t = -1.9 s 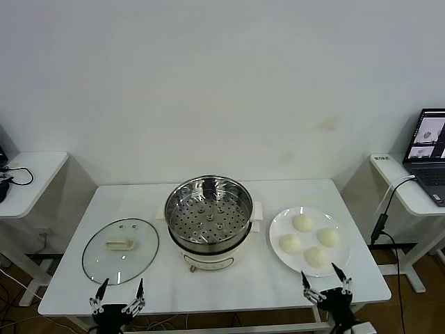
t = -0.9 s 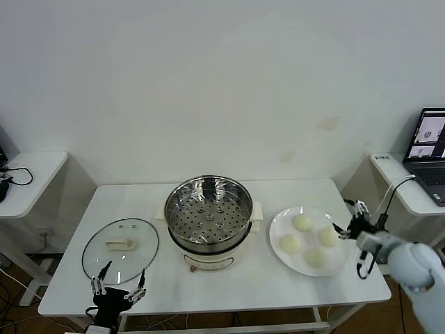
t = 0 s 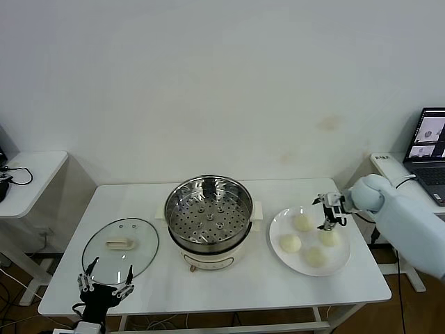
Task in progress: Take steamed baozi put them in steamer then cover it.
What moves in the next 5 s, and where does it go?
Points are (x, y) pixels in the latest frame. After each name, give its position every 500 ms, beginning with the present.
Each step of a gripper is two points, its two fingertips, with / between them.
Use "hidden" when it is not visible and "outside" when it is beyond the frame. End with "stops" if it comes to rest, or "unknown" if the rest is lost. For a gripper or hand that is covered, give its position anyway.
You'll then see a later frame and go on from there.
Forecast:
white baozi: (302, 223) (302, 223) (302, 223) (302, 221) (298, 205) (280, 173) (236, 167) (210, 184) (208, 194) stops
robot's left gripper: (97, 259)/(131, 266) (92, 259)/(125, 266) (89, 258)/(123, 265) (88, 257)/(122, 264) (92, 255)/(126, 263) (94, 251)/(128, 259) (87, 248)/(121, 256) (80, 249)/(115, 256) (79, 248)/(114, 255) (79, 248)/(115, 255) (81, 244)/(116, 252)
robot's right gripper: (314, 207)/(318, 230) (308, 211)/(313, 233) (306, 214)/(310, 231) (305, 217)/(308, 231) (304, 199)/(308, 214) (281, 157)/(285, 173) (227, 157)/(234, 173) (208, 181)/(220, 192) (202, 188)/(216, 197) (202, 186)/(222, 196) (214, 167)/(232, 185)

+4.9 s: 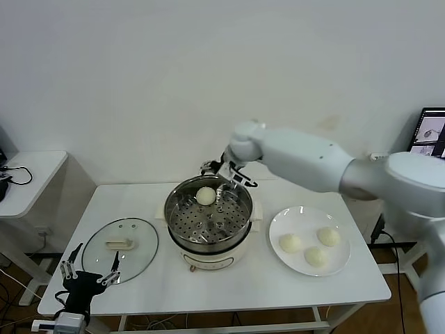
white baozi: (290, 244) (290, 244) (290, 244) (290, 244) (290, 244) (291, 242) (293, 233) (292, 190) (239, 179) (202, 196) (188, 209)
robot's left gripper: (80, 245)/(116, 252) (83, 240)/(118, 249) (85, 239)/(120, 248) (81, 243)/(115, 251) (77, 243)/(112, 252) (77, 244)/(112, 252) (78, 243)/(113, 251) (80, 238)/(114, 247) (75, 236)/(111, 245) (72, 236)/(108, 243) (71, 236)/(108, 244)
robot's right gripper: (207, 172)/(227, 188) (260, 168)/(272, 191) (306, 199)/(314, 224) (302, 226)/(310, 251) (291, 232)/(297, 255) (289, 234)/(294, 252) (295, 223)/(300, 239) (289, 178)/(293, 196) (236, 166)/(239, 185) (199, 189)/(202, 206) (186, 201)/(188, 219)

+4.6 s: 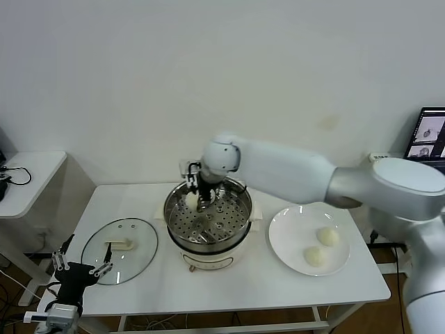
white baozi: (195, 201) (186, 212) stops
white baozi: (316, 257) (316, 257) (316, 257) (316, 257) (316, 257) (316, 257) (316, 257) (316, 257) (314, 254) (306, 227) (290, 188)
robot's left gripper: (72, 236)/(108, 244) (71, 236)/(108, 244) (71, 236)/(108, 244) (75, 235)/(111, 243) (80, 238)/(115, 247) (80, 240)/(115, 249) (79, 242)/(113, 250) (78, 243)/(113, 251) (79, 241)/(113, 249) (77, 238)/(112, 247) (77, 237)/(112, 246)
robot's right gripper: (195, 192)/(197, 210) (186, 202)/(188, 220) (190, 193)/(192, 218) (240, 182)/(247, 207) (301, 206)/(311, 232) (322, 232)/(331, 258) (322, 244)/(330, 268) (316, 246)/(323, 268) (315, 247)/(320, 264) (314, 223)/(318, 239) (290, 174)/(294, 191)

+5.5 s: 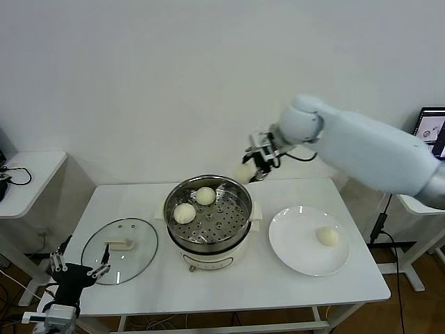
white baozi: (244, 173) (212, 205) (204, 226) (203, 230) stops
white baozi: (328, 237) (328, 237) (328, 237) (328, 237) (328, 237) (328, 237) (328, 237) (328, 237) (328, 236) (328, 236) (325, 222)
robot's right gripper: (242, 166)/(248, 183) (208, 199)/(219, 213) (199, 220)/(214, 231) (195, 220)/(216, 234) (206, 195)/(227, 213) (275, 179)/(286, 203) (329, 206)/(336, 231) (340, 219)/(346, 243) (331, 225)/(336, 248) (329, 230)/(332, 247) (330, 217)/(333, 234)

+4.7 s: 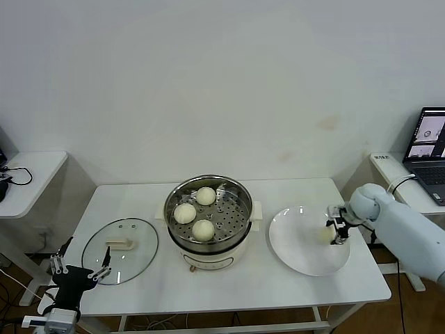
white baozi: (327, 235) (323, 210) (285, 180) (263, 190) (242, 201) (225, 209) stops
robot's left gripper: (71, 239)/(107, 247) (71, 235)/(107, 244) (73, 235)/(109, 243) (68, 235)/(105, 243) (67, 235)/(104, 242) (67, 236)/(104, 243) (67, 235)/(104, 243) (71, 234)/(107, 242) (77, 236)/(112, 243) (73, 234)/(102, 247) (96, 234)/(105, 252)
robot's right gripper: (329, 228)/(333, 244) (323, 202)/(326, 219) (284, 171)/(287, 190) (238, 176)/(241, 195) (226, 195)/(228, 214) (227, 201)/(229, 219) (229, 185)/(229, 209) (236, 158)/(226, 182) (266, 148)/(244, 166) (334, 189)/(306, 195) (375, 225)/(343, 224)

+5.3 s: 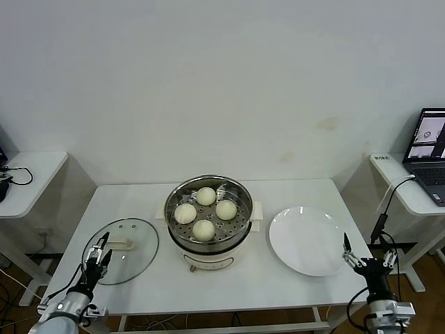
glass lid with cream handle: (120, 251) (120, 251) (120, 251) (120, 251) (118, 250) (110, 244) (96, 234) (96, 216) (134, 204) (162, 204) (190, 205)
robot's left gripper: (107, 234)/(111, 251) (114, 228)/(115, 245) (117, 223)/(117, 239) (118, 221)/(118, 236) (117, 228)/(117, 233) (111, 223)/(111, 224) (89, 213)/(90, 214) (85, 191)/(86, 192) (127, 176)/(129, 178) (173, 171)/(174, 173) (199, 175)/(199, 177)
robot's right gripper: (382, 236)/(350, 234) (387, 244)/(354, 242) (384, 248)/(352, 245) (383, 249)/(350, 247) (378, 247)/(346, 246) (373, 245)/(342, 245) (368, 242)/(336, 243) (365, 245)/(333, 247) (348, 246)/(317, 250) (336, 249)/(306, 253) (336, 251)/(306, 256)

